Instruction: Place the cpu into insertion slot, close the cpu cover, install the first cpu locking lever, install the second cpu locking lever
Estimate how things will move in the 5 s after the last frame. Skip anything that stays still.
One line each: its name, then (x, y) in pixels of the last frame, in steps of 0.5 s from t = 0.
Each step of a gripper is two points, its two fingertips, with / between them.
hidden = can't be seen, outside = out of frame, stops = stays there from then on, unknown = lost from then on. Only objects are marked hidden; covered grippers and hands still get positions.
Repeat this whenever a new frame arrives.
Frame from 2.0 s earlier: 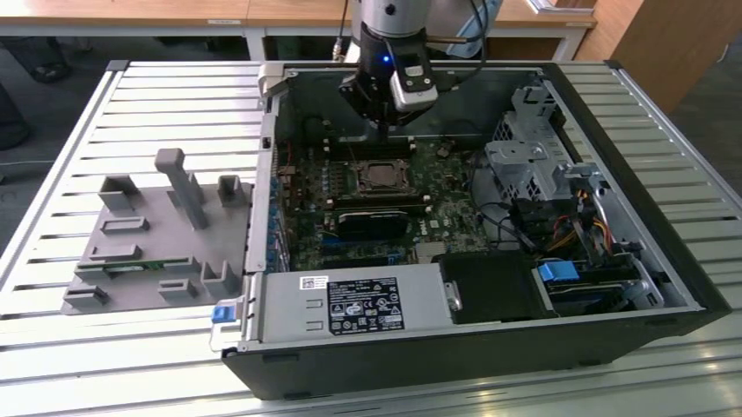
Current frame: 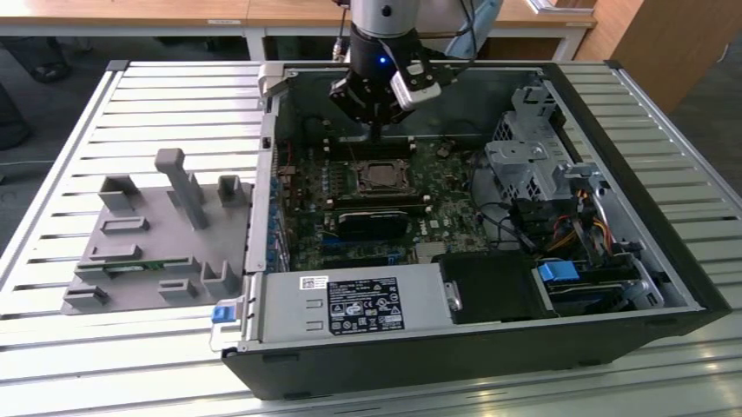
gripper: (374, 145)/(373, 145) (371, 145)/(370, 145) (370, 145)/(370, 145) (369, 146)/(369, 146) (359, 147)/(358, 147) (353, 147)/(352, 147) (347, 148)/(347, 148) (343, 149)/(343, 149) (342, 149)/(342, 149) stops

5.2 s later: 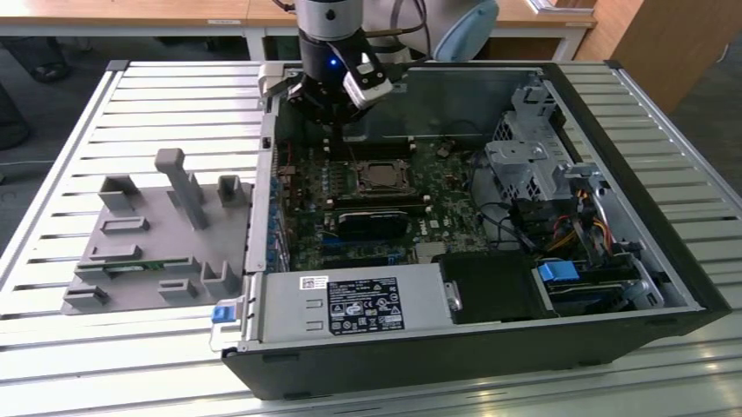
metal CPU locking lever: (351, 149) (352, 149) (353, 149) (353, 148) (363, 149) (377, 153) stops
gripper: (337, 144)/(337, 144) (337, 142)/(337, 142) (339, 141)/(338, 141) (345, 141)/(345, 141) (357, 140)/(356, 140) (367, 141)/(367, 141) (368, 139)/(367, 139) (369, 140)/(368, 140) (369, 142)/(369, 142) (371, 145)/(371, 145) (373, 147)/(372, 147)

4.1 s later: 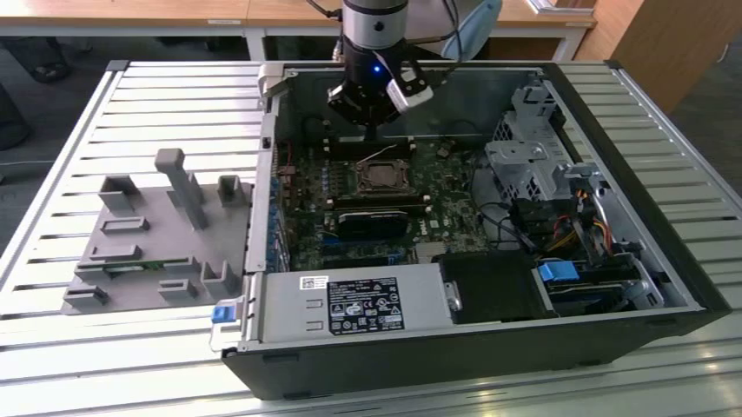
gripper: (369, 142)/(369, 142) (372, 145)/(371, 145) (373, 147)/(373, 147) (375, 150)/(375, 150) (377, 151)/(377, 151) (378, 151)/(378, 151) (380, 151)/(380, 151) (382, 152)/(382, 152) (384, 153)/(384, 153) stops

